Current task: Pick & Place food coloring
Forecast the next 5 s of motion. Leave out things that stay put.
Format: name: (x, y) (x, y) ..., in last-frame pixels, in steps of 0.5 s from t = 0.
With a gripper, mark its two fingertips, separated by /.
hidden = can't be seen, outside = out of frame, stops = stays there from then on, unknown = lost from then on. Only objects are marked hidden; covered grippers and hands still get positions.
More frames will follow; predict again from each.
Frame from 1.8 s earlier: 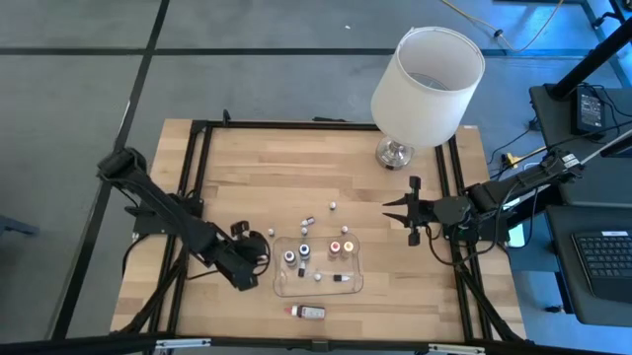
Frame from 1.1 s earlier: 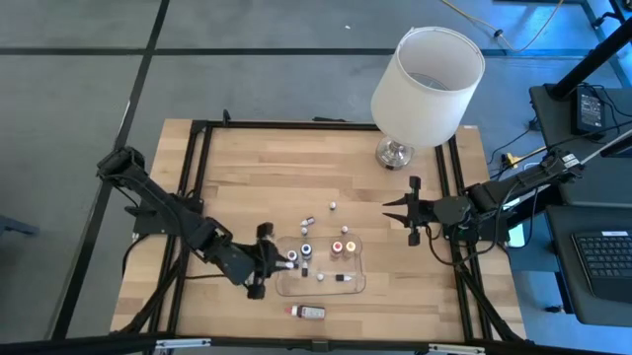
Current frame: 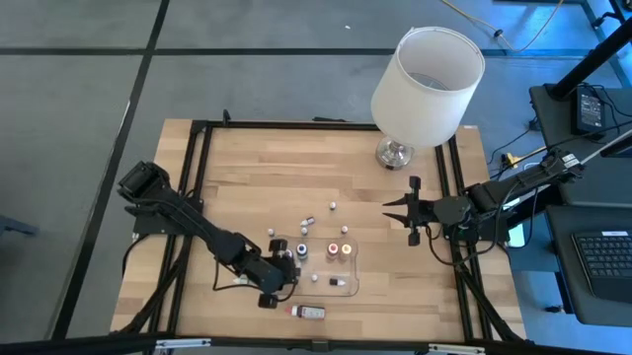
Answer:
robot's left gripper: (293, 277)/(292, 281) (293, 277)/(292, 281) (292, 276)/(291, 282) (261, 262)/(260, 269) (251, 271)/(250, 277) (250, 271)/(250, 278) (245, 273)/(245, 285) (245, 273)/(244, 285) (243, 274)/(243, 285) stops

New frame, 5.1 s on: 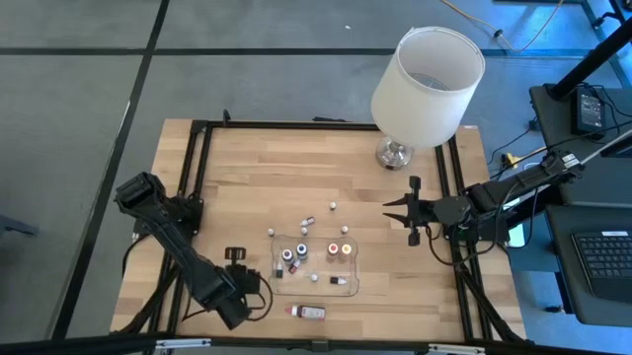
robot's left gripper: (246, 277)/(246, 280) (277, 266)/(278, 270) (302, 271)/(301, 276) (300, 277)/(299, 282) (298, 280)/(297, 285) (298, 280)/(297, 286) (294, 272)/(292, 278) (265, 218)/(268, 224) (254, 222)/(257, 227) (261, 216)/(263, 222) (261, 216)/(264, 222)

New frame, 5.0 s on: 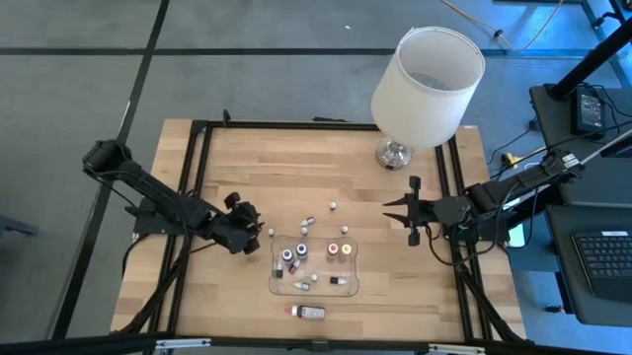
small white-capped dropper bottle: (271, 233) (271, 233) (271, 233) (271, 233) (271, 233) (271, 233) (271, 233) (271, 233) (273, 231) (278, 221) (289, 233)
robot's left gripper: (261, 216)/(264, 222) (259, 225)/(262, 235) (261, 227)/(263, 237) (266, 226)/(268, 236) (270, 226)/(271, 235) (270, 226)/(272, 236) (270, 227)/(272, 236) (271, 224)/(273, 232) (273, 228)/(274, 230) (278, 213)/(279, 215) (299, 245)/(298, 248)

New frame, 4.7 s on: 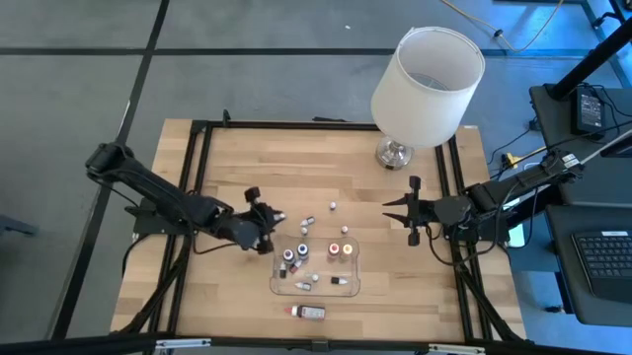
small white-capped dropper bottle: (280, 216) (295, 244) (307, 268) stops
robot's left gripper: (283, 214)/(284, 217) (304, 252)/(304, 255) (308, 269)/(308, 272) (303, 274)/(302, 277) (303, 273)/(302, 278) (300, 279)/(298, 284) (292, 274)/(289, 279) (274, 252)/(272, 258) (273, 225)/(273, 230) stops
robot's right gripper: (382, 213)/(382, 205) (382, 213)/(382, 205) (382, 213)/(382, 205) (382, 213)/(382, 205) (382, 213)/(382, 205) (382, 213)/(382, 205) (379, 224)/(379, 216) (368, 232)/(367, 224) (364, 236)/(363, 228) (361, 239)/(360, 232) (362, 231)/(360, 224)

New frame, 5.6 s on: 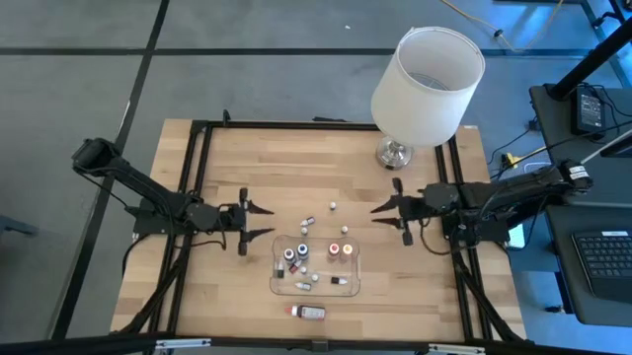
small dark dropper bottle: (280, 270) (280, 270) (280, 270) (280, 271) (281, 274) (284, 286) (285, 289) stops
small green-label dropper bottle: (303, 286) (303, 286) (303, 286) (304, 286) (306, 289) (311, 296) stops
small white-capped dropper bottle: (303, 270) (303, 270) (303, 270) (303, 271) (304, 274) (307, 281) stops
robot's left gripper: (275, 215)/(275, 228) (290, 197)/(291, 208) (307, 200)/(307, 211) (310, 195)/(308, 206) (311, 209)/(308, 220) (310, 219)/(308, 231) (306, 222)/(304, 234) (307, 223)/(305, 234) (307, 223)/(306, 235) (306, 226)/(305, 235) (307, 229)/(307, 231)

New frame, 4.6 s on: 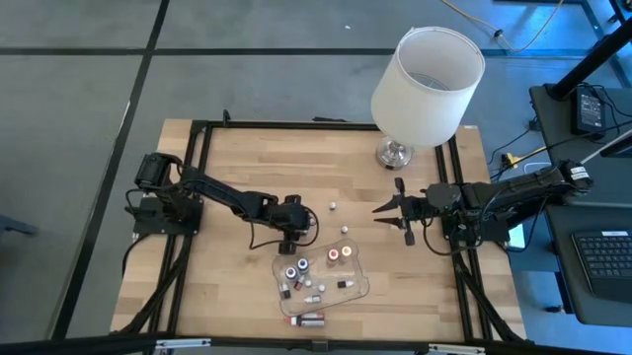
small white-capped dropper bottle: (301, 233) hidden hidden (311, 271) (311, 292) hidden hidden hidden (293, 301) stops
robot's left gripper: (306, 227)/(305, 234) (308, 227)/(308, 230) (320, 231)/(320, 234) (314, 272)/(313, 276) (315, 291)/(314, 294) (313, 297)/(312, 301) (308, 295)/(307, 299) (309, 294)/(307, 300) (304, 278)/(303, 284) (284, 257)/(283, 262) (274, 233)/(273, 239)

